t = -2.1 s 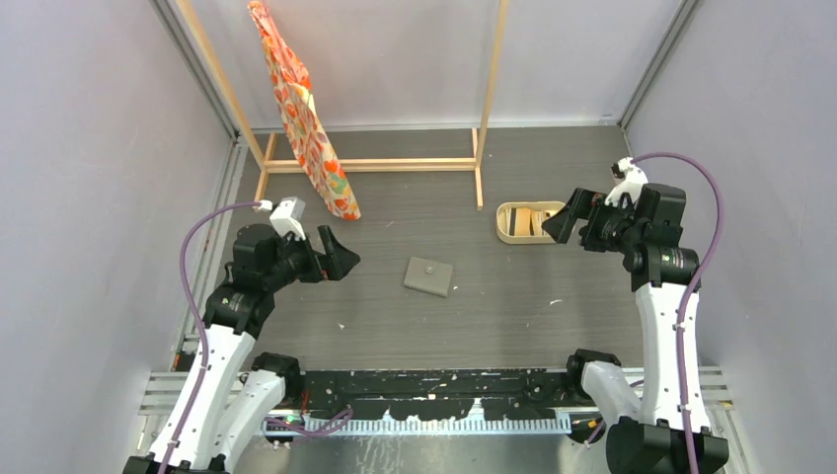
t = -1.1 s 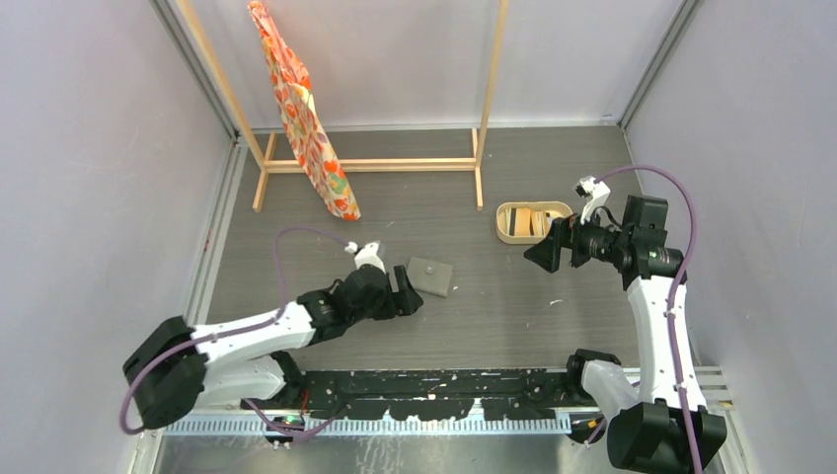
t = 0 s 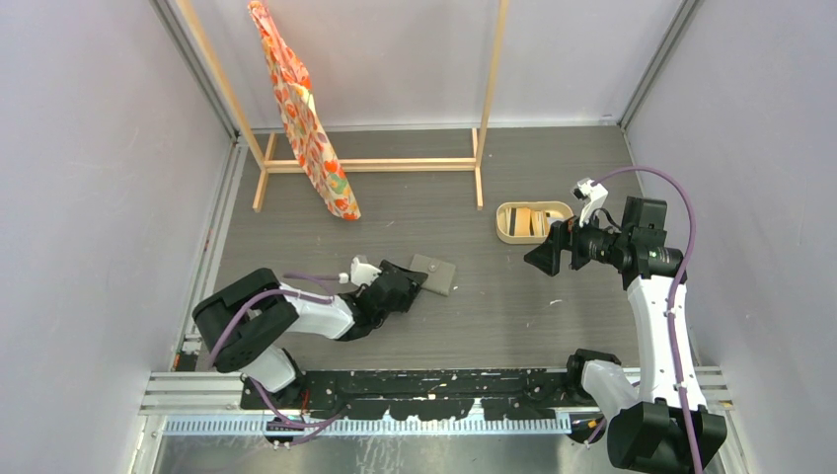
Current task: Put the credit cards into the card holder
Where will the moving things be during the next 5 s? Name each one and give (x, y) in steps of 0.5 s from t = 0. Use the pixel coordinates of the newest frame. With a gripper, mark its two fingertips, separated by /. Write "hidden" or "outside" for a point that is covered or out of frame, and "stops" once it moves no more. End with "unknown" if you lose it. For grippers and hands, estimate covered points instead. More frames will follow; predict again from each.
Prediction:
grey card holder: (432, 274) (434, 271) (433, 281) (449, 297) (463, 312) stops
robot's left gripper: (418, 287)/(424, 274) (420, 281)/(422, 276) (416, 285)/(418, 283) (437, 307)/(439, 306) (445, 312)/(447, 310) (445, 313)/(448, 311) (446, 313)/(448, 312) (446, 313)/(448, 312) (438, 313)/(442, 312) (420, 316)/(449, 309) (435, 315)/(452, 309)
robot's right gripper: (526, 256)/(552, 242) (526, 256)/(551, 242) (502, 281)/(518, 258) (466, 307)/(476, 290) (464, 306)/(472, 295) (465, 312)/(472, 300) (465, 312)/(471, 300) (468, 304)/(469, 302) (476, 290)/(476, 290) stops

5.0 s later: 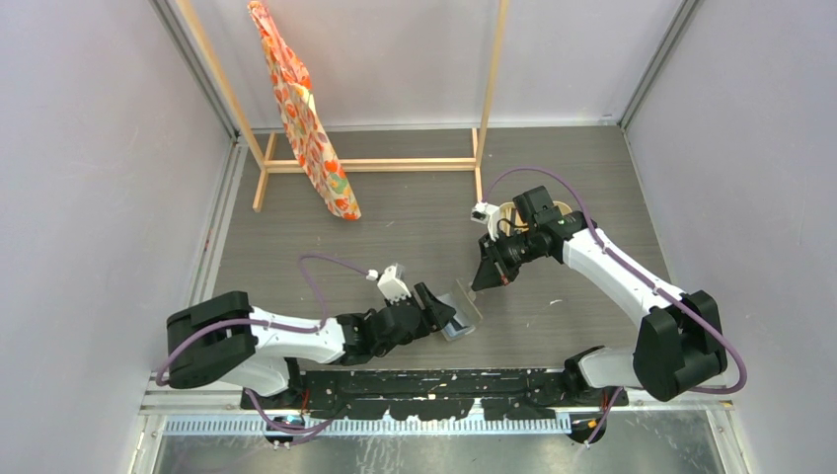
robot's left gripper: (435, 315)/(453, 308) (424, 319)/(437, 315) (417, 322)/(433, 316) (404, 322)/(424, 315) (411, 323)/(427, 318) (419, 321)/(432, 316) (421, 321)/(433, 316) (421, 321)/(432, 316) (433, 317)/(439, 313) (437, 317)/(438, 317) (435, 299)/(436, 299)
robot's right gripper: (474, 287)/(474, 287) (478, 286)/(478, 286) (481, 288)/(481, 288) (485, 293)/(498, 285) (477, 287)/(481, 283) (480, 295)/(482, 293) (485, 302)/(487, 300) (485, 302)/(487, 300) (487, 302)/(489, 300) (487, 303)/(489, 300) (478, 296)/(487, 287)

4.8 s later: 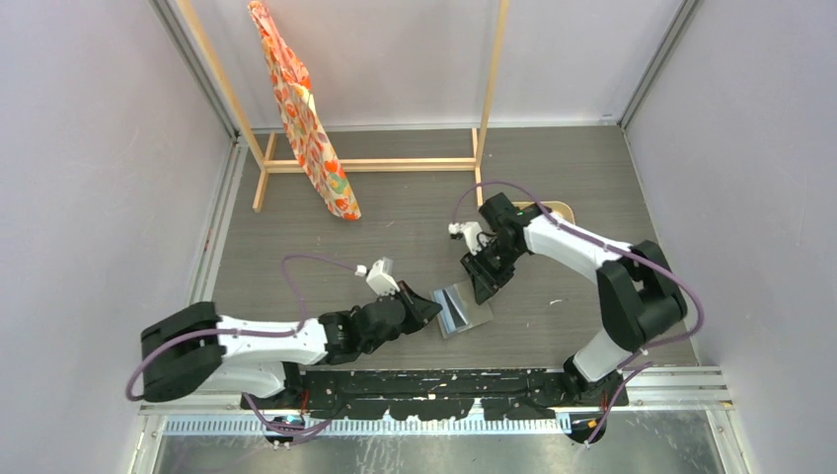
robot's right gripper: (479, 301)/(486, 294) (474, 293)/(481, 284) (460, 294)/(470, 289) (455, 300)/(472, 291) (454, 305)/(474, 294) (464, 286)/(483, 274) (454, 301)/(466, 297) (450, 299)/(463, 298) (448, 297)/(462, 297) (447, 299)/(462, 297) (454, 295)/(468, 292)

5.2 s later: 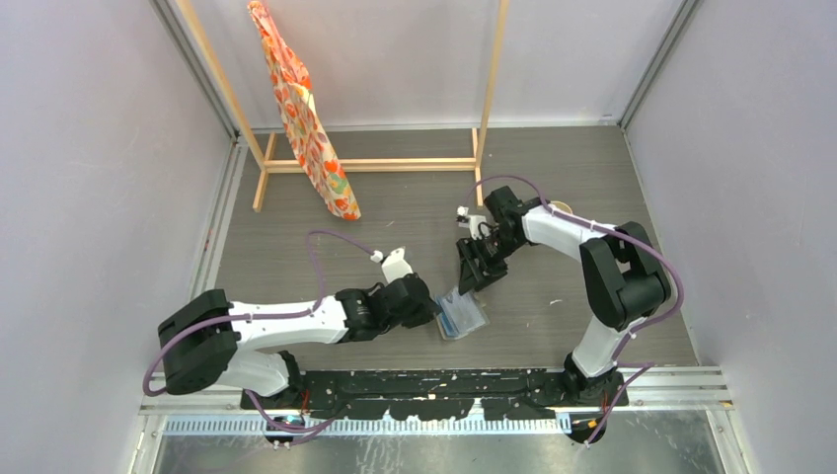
robot's left gripper: (437, 308)/(438, 308) (435, 304)/(437, 303) (441, 300)/(442, 300) (437, 302)/(438, 302) (442, 293)/(443, 292) (445, 286)/(446, 286) (445, 292)/(446, 292) (449, 292)/(450, 292) (438, 297)/(439, 297) (443, 288)/(444, 288) (447, 290)/(448, 290)

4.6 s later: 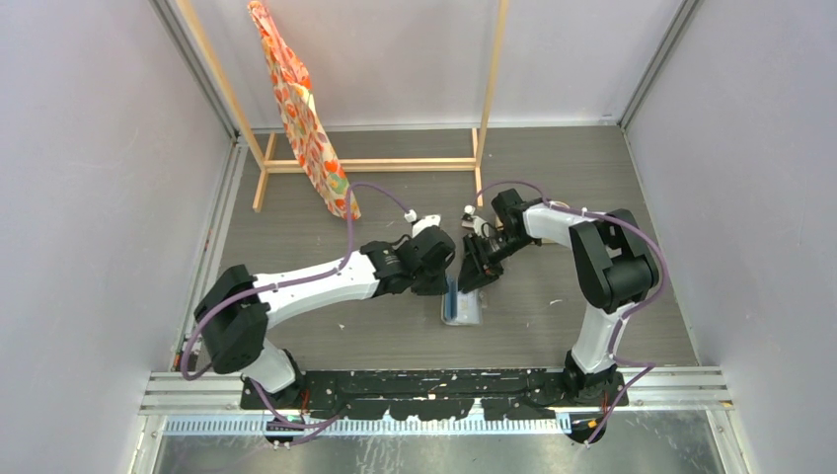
robot's left gripper: (445, 289)/(446, 289) (446, 291)/(447, 291) (426, 306)/(427, 306) (410, 304)/(430, 302) (437, 300)/(460, 300) (448, 306)/(472, 307) (448, 307)/(468, 307) (444, 310)/(463, 309) (440, 313)/(450, 312) (436, 313)/(444, 311) (434, 313)/(451, 309)
robot's right gripper: (457, 289)/(463, 291) (462, 292)/(468, 294) (461, 291)/(471, 295) (462, 292)/(471, 295) (462, 293)/(471, 295) (462, 293)/(470, 296) (462, 293)/(471, 295) (462, 294)/(470, 296) (466, 291)/(476, 292) (467, 284)/(472, 282) (450, 307)/(450, 307)

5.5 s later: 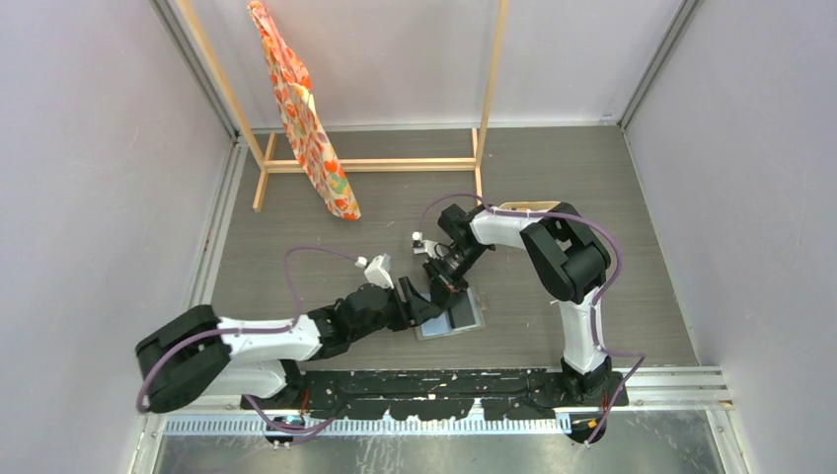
orange card with black stripe: hidden hidden (521, 223) (521, 223) (521, 223) (521, 223) (521, 223) (522, 222) (526, 221) (532, 217) (536, 213)
robot's left gripper: (422, 311)/(437, 307) (413, 306)/(424, 305) (412, 294)/(439, 299) (385, 299)/(409, 305) (385, 307)/(410, 311) (388, 307)/(413, 311) (388, 307)/(413, 310) (388, 308)/(413, 310) (389, 308)/(413, 311) (395, 308)/(418, 310) (407, 303)/(428, 306)
robot's right gripper: (434, 315)/(434, 315) (443, 300)/(445, 299) (516, 232)/(524, 230) (526, 216)/(538, 219) (521, 213)/(535, 218) (521, 214)/(531, 218) (523, 215)/(527, 217) (525, 213)/(527, 214) (531, 209)/(532, 210) (538, 204)/(539, 204) (543, 196)/(543, 196)

